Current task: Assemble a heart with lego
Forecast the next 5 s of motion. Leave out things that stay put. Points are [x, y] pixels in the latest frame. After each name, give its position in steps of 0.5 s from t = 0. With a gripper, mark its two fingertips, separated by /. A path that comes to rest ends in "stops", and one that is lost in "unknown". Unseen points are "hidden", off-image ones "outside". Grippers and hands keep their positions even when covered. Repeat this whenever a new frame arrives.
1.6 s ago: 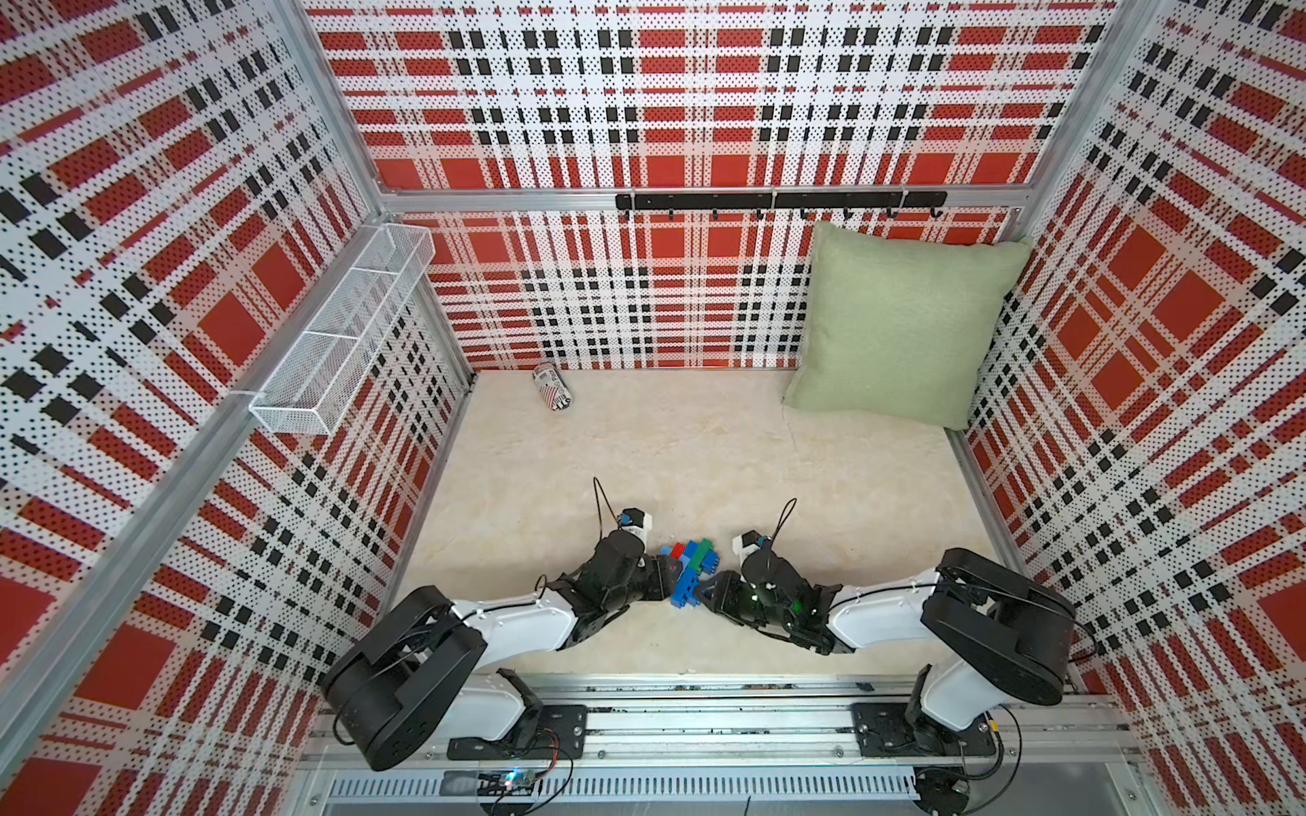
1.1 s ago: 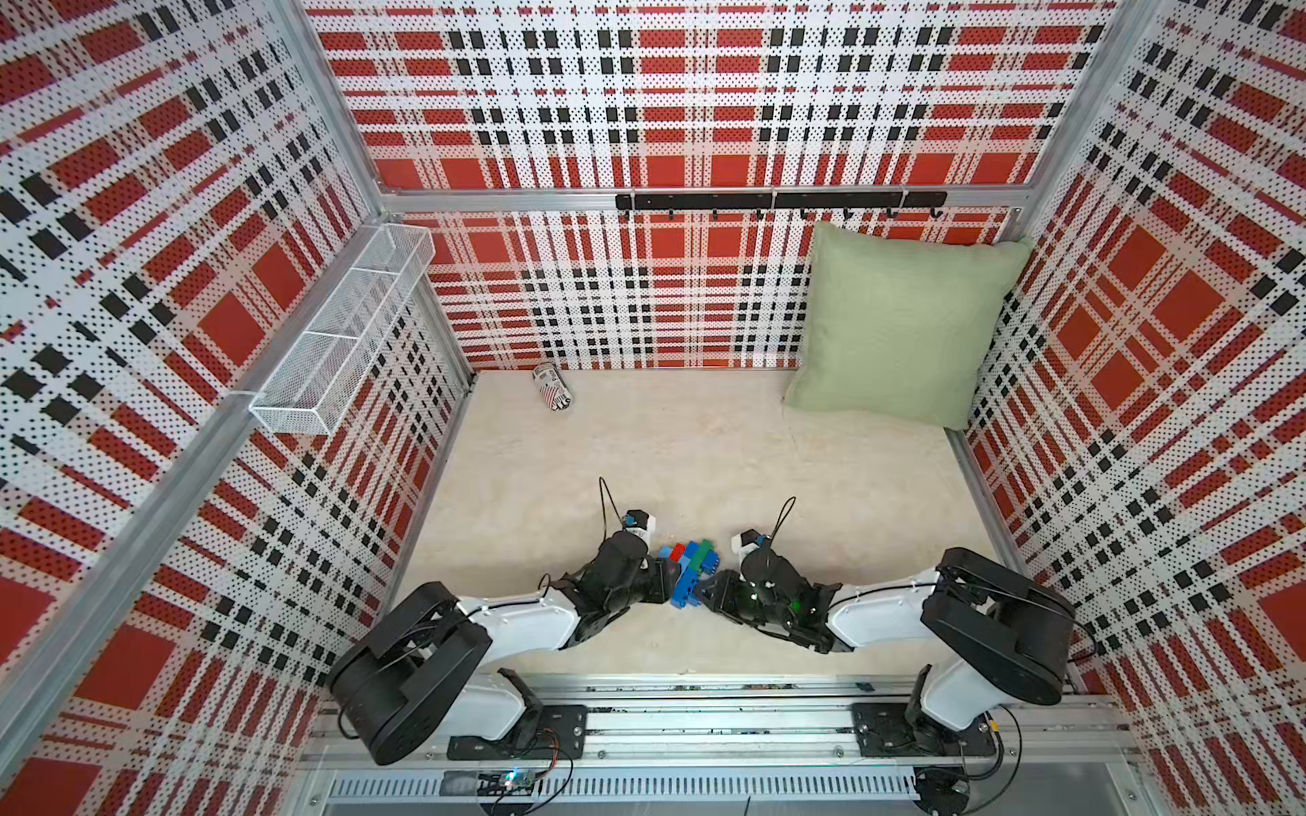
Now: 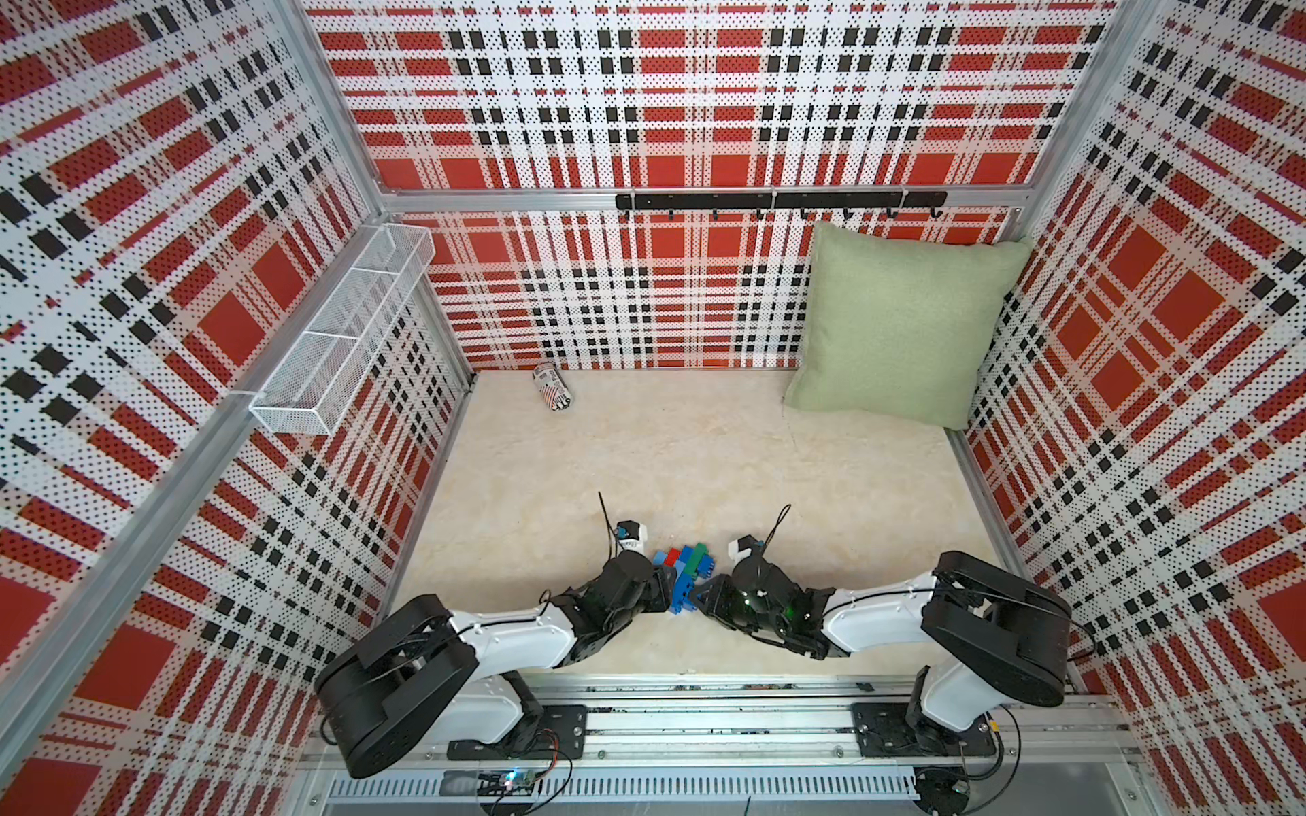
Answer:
robot's left gripper: [658, 578]/[678, 576] [656, 578]/[677, 574] [665, 586]/[685, 583] [673, 601]/[693, 598] [671, 594]/[690, 591] [672, 580]/[692, 580] [663, 560]/[689, 561] [660, 568]/[686, 570] [669, 574]/[694, 576] [663, 561]/[687, 561] [664, 549]/[689, 549]
robot's right gripper: [689, 597]/[697, 602] [683, 603]/[693, 607] [688, 615]/[698, 622] [707, 582]/[716, 589] [704, 581]/[714, 587] [702, 591]/[714, 595] [710, 570]/[732, 573] [718, 603]/[740, 599] [701, 624]/[717, 622] [696, 604]/[714, 603] [706, 593]/[722, 597]

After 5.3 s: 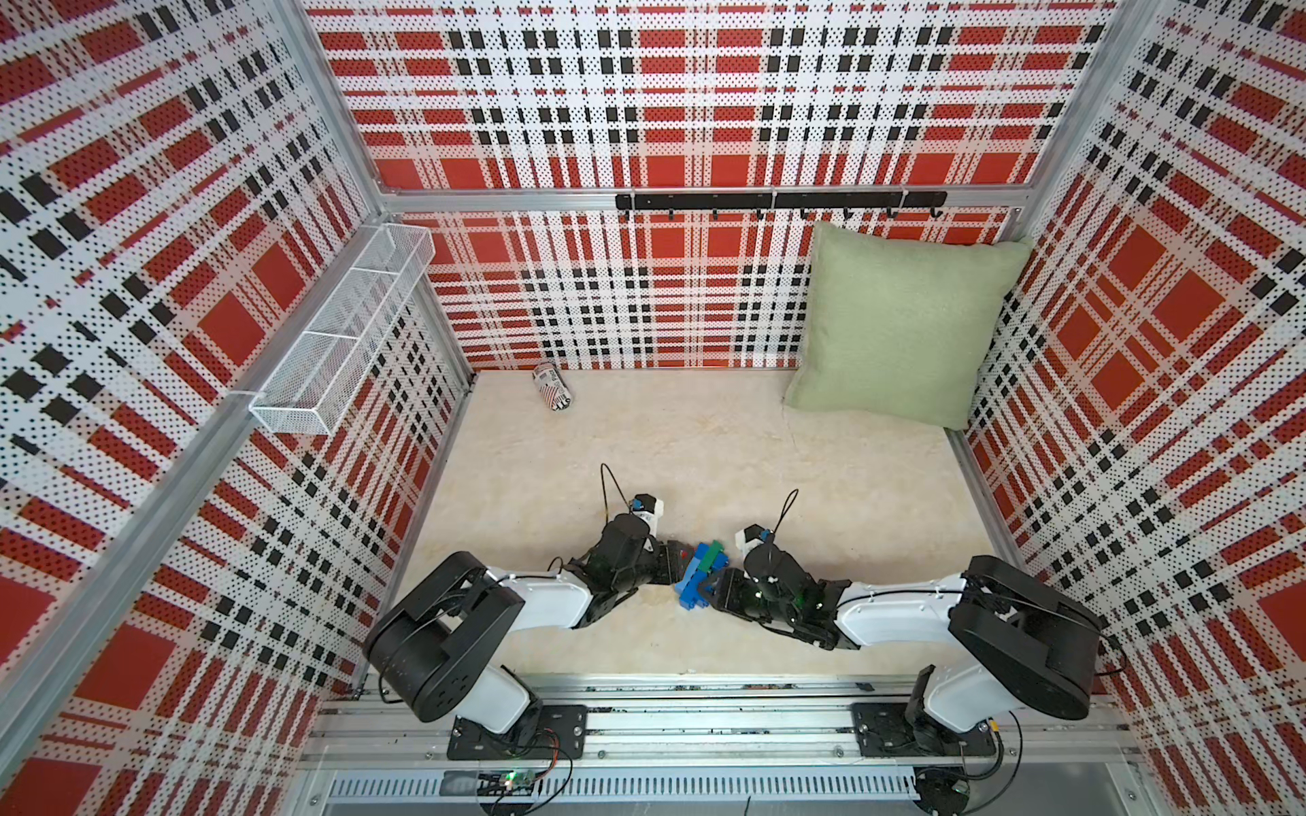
robot's left gripper: [670, 551]/[693, 552] [671, 569]/[692, 569] [668, 572]/[689, 571] [669, 575]/[690, 575] [670, 574]/[693, 576] [671, 567]/[694, 571] [690, 553]/[711, 559] [682, 544]/[706, 550] [680, 541]/[711, 549] [676, 548]/[722, 570] [695, 546]/[740, 572]
robot's right gripper: [699, 587]/[713, 593] [700, 588]/[711, 594] [712, 592]/[729, 602] [704, 609]/[716, 616] [704, 606]/[716, 612] [698, 604]/[711, 610] [698, 610]/[712, 614] [711, 580]/[734, 584] [733, 547]/[761, 556] [740, 540]/[768, 551] [759, 542]/[785, 555]

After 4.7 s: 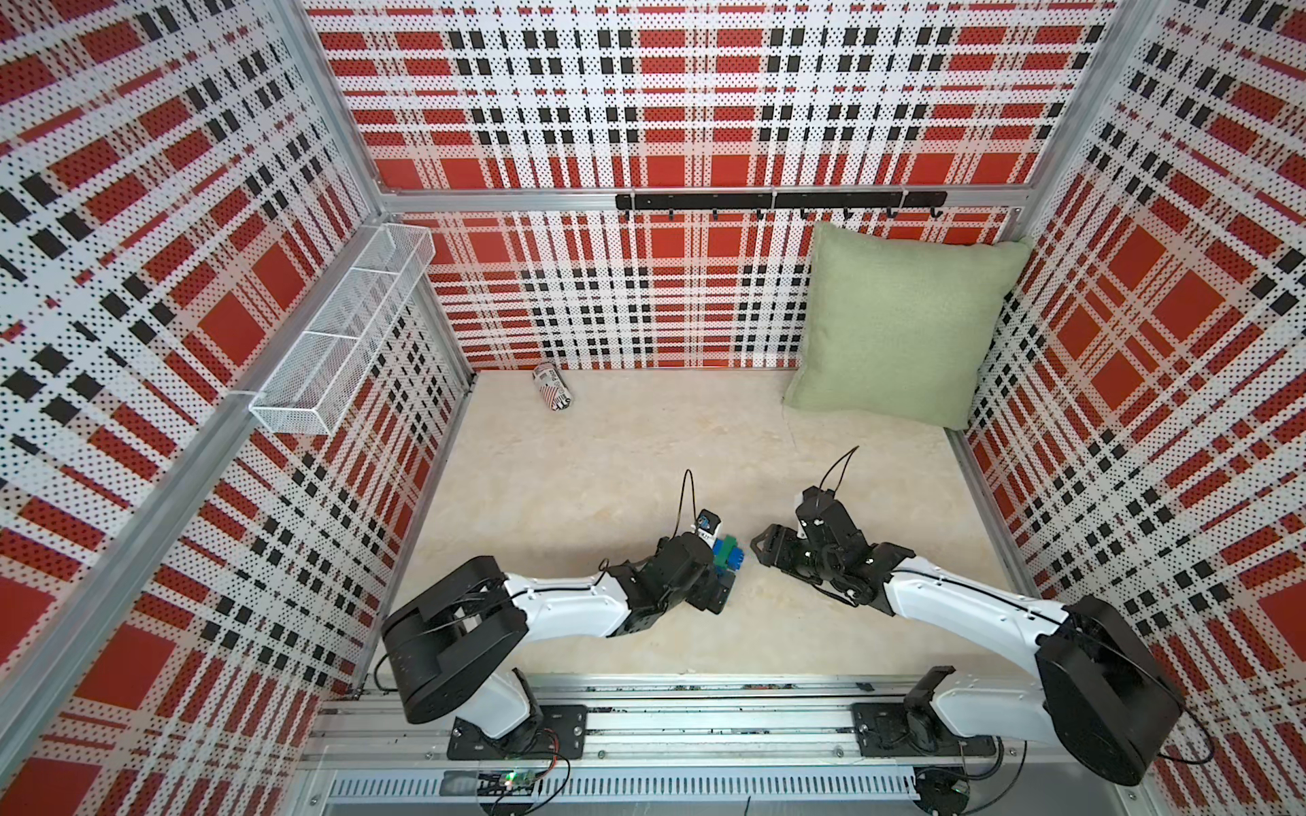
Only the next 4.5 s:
multicolored lego assembly: [714, 565] [713, 564] [712, 562] [711, 556] [701, 526] [698, 498] [706, 506] [699, 518] stops
robot's left gripper: [686, 551]/[731, 576] [690, 544]/[734, 570] [684, 541]/[726, 565] [686, 531]/[724, 551] [675, 508]/[715, 518] [678, 491]/[707, 485] [681, 487]/[720, 492] [669, 500]/[714, 512] [569, 450]/[620, 440] [492, 507]/[543, 490]
robot's right gripper: [753, 543]/[780, 555] [760, 544]/[786, 556] [761, 546]/[787, 558] [762, 547]/[788, 558] [761, 546]/[787, 555] [752, 517]/[781, 519] [753, 520]/[789, 524] [763, 519]/[803, 525] [859, 465]/[912, 489] [863, 490]/[916, 498]

